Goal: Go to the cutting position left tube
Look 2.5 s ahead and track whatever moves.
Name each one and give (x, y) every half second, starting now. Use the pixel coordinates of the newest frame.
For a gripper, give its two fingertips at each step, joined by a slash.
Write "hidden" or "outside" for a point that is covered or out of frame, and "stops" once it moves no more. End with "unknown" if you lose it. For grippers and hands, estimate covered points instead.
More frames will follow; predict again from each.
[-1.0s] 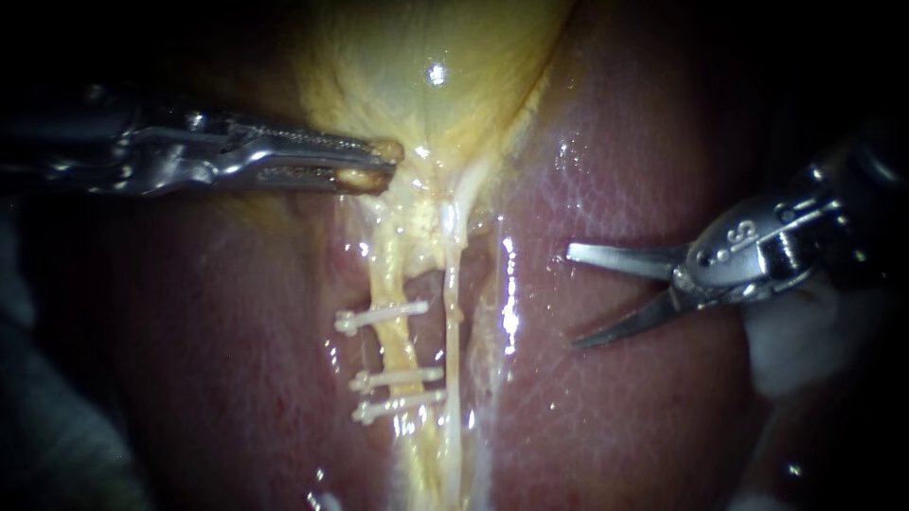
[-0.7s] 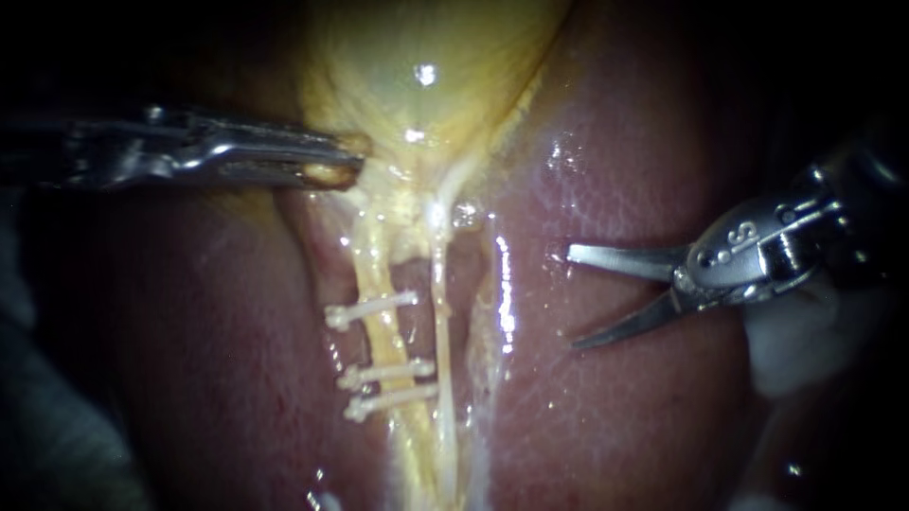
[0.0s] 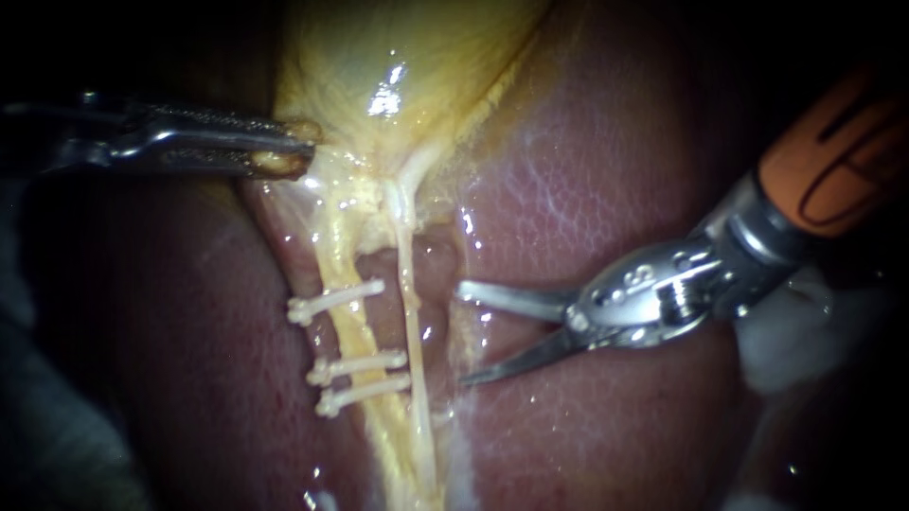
white surgical clip: (357, 366) (357, 366) (357, 366) (354, 370) (350, 375) (346, 381)
right gripper: (459, 290)/(460, 382) (388, 309)/(389, 392) (375, 295)/(381, 368) (358, 319)/(333, 387) (314, 327)/(300, 394) (263, 331)/(269, 400)

